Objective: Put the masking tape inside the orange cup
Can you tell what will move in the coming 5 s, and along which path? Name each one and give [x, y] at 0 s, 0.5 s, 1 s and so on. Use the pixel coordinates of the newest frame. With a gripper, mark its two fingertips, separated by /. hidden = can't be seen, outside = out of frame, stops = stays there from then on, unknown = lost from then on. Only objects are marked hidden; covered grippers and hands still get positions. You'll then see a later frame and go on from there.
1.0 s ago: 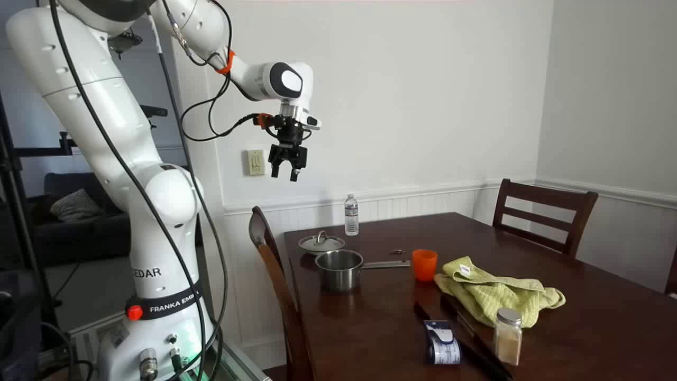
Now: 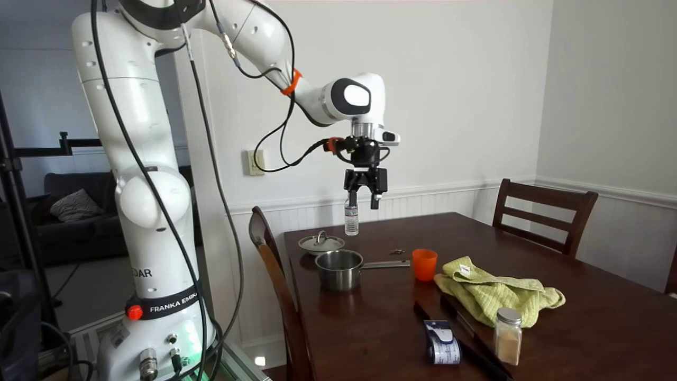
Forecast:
blue and white tape roll: [442, 342] [442, 342] [442, 342] [442, 342] [442, 342] [442, 342] [442, 342] [442, 342] [444, 343] [435, 291] [386, 244]
gripper: [373, 208]/[354, 206] [396, 219]/[371, 215] [419, 230]/[385, 225] [464, 286]/[419, 277] [459, 298]/[416, 289] [458, 319]/[416, 314] [460, 331]/[418, 331] [457, 340]/[423, 342] [457, 345]/[431, 346] [446, 291]/[423, 297] [393, 241]/[378, 249]

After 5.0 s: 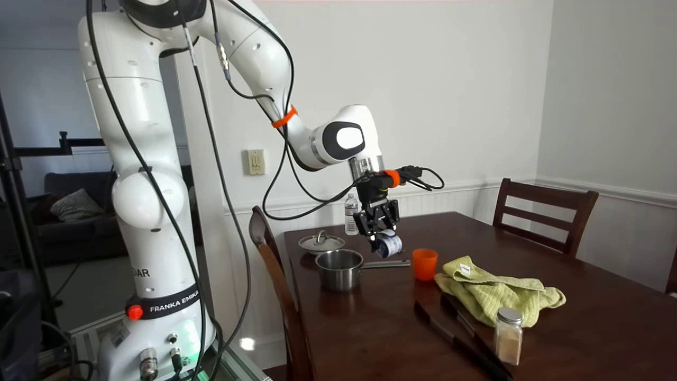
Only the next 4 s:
blue and white tape roll: [386, 244] [390, 229] [414, 228] [429, 228] [423, 231] [421, 234] [421, 238] [422, 243] [423, 248]
gripper: [393, 241]/[378, 249] [396, 227]/[381, 235] [422, 209]/[406, 216] [435, 229]/[419, 233] [427, 235]/[411, 238] [428, 232]/[411, 235] [430, 239]/[413, 243] [431, 240]/[414, 243] [441, 235]/[414, 240]

